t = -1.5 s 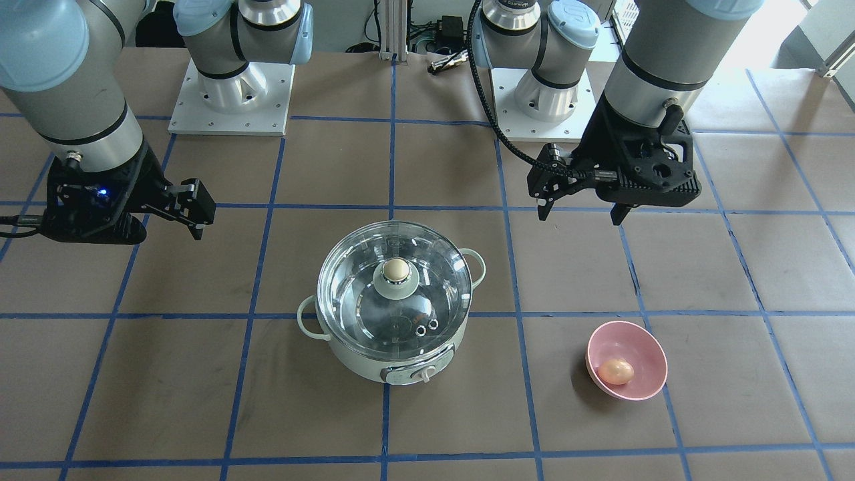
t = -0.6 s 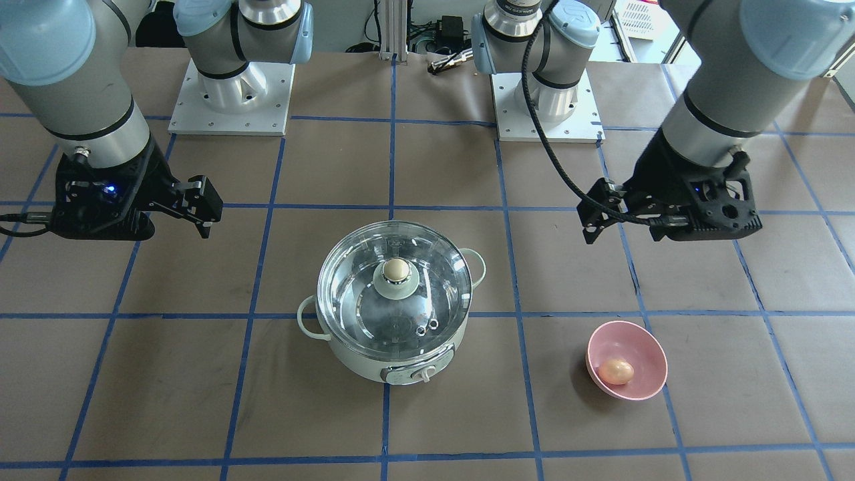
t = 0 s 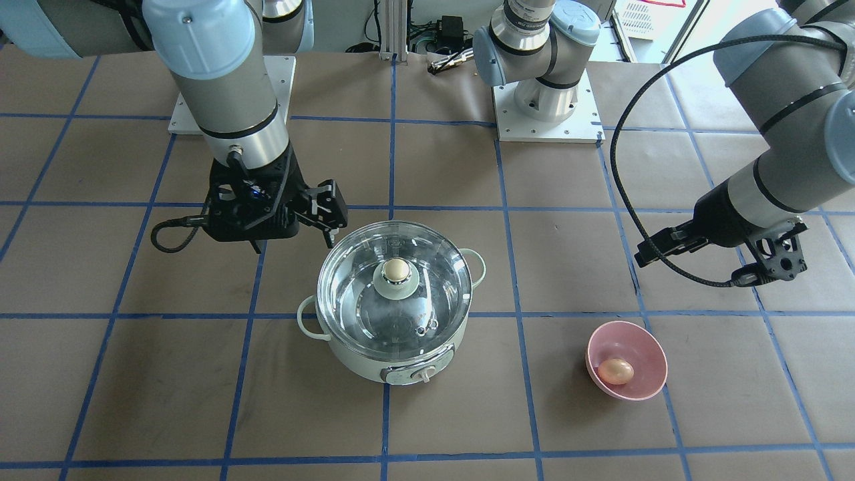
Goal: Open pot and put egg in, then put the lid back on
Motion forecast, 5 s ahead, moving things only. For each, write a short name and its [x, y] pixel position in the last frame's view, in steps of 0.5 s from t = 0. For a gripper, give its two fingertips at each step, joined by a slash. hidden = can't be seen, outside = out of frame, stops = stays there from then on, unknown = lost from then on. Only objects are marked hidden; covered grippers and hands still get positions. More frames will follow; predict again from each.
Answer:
glass pot lid: [394, 286] [394, 286] [394, 286] [394, 286] [396, 285] [376, 274] [315, 246] [228, 224] [160, 213] [109, 206] [107, 203]
brown egg: [615, 371] [615, 371] [615, 371] [615, 371] [616, 370] [617, 368] [617, 367] [620, 363] [629, 358] [641, 353] [559, 331]
robot's left gripper: [684, 249]/[637, 262] [680, 269]/[637, 284] [674, 305]/[631, 319] [642, 328]/[598, 339] [643, 336]/[599, 347] [644, 341]/[600, 352] [639, 344]/[596, 356] [630, 347]/[599, 357] [631, 348]/[603, 357] [647, 331]/[615, 340] [548, 295]/[512, 300]
robot's right gripper: [325, 246]/[261, 250] [411, 265]/[352, 273] [435, 269]/[379, 279] [424, 276]/[374, 284] [415, 279]/[385, 284] [410, 258]/[379, 263] [353, 226]/[319, 231] [243, 210]/[207, 218] [155, 194]/[117, 202] [122, 189]/[82, 197] [121, 184]/[82, 192]

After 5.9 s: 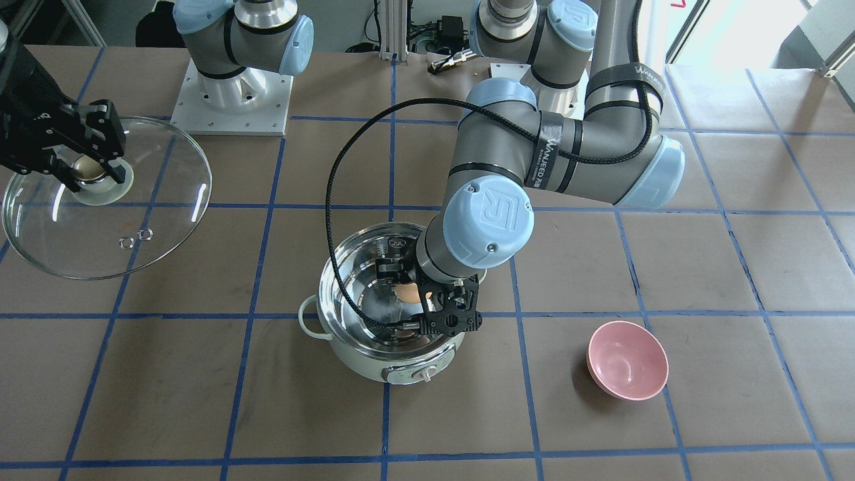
glass pot lid: [107, 198] [112, 198] [117, 199] [149, 207] [243, 233] [336, 258] [361, 267] [375, 274] [387, 280] stops
brown egg: [409, 291] [400, 303] [391, 314] [382, 323] [375, 328] [367, 332] stops
robot's left gripper: [430, 278]/[396, 280] [423, 282]/[390, 284] [428, 275]/[381, 280] [487, 279]/[433, 286] [564, 249]/[505, 257] [589, 233]/[526, 243] stops
robot's right gripper: [124, 183]/[85, 190] [124, 182]/[85, 190] [128, 182]/[89, 190] [171, 188]/[133, 196] [282, 214]/[247, 223] [361, 239]/[329, 250] [395, 255]/[365, 268] [406, 262]/[377, 275] [406, 262]/[377, 275] [409, 265]/[381, 278] [414, 270]/[386, 283]

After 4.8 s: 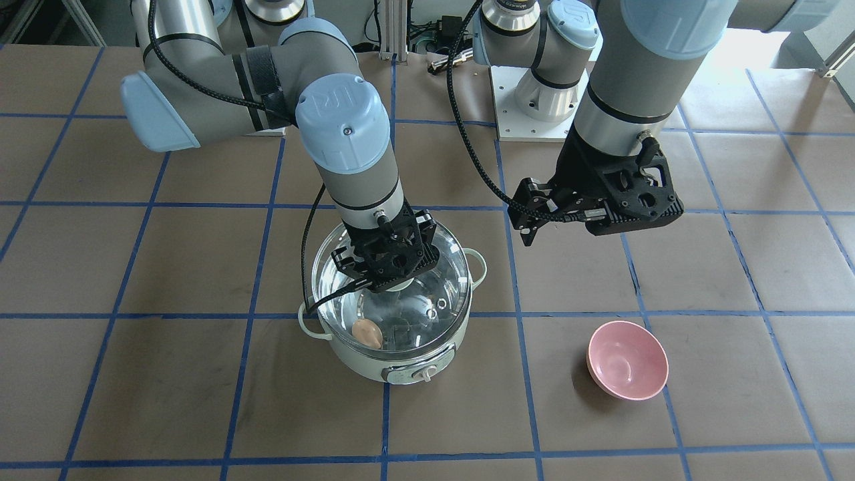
robot's right gripper: [413, 268]/[385, 281] [414, 271]/[386, 284] [414, 273]/[386, 286] [417, 280]/[389, 293] [416, 277]/[388, 290] [427, 264]/[374, 289] [415, 262]/[360, 286] [349, 271]/[288, 291] [259, 250]/[189, 266] [173, 219]/[97, 225] [164, 215]/[88, 219]

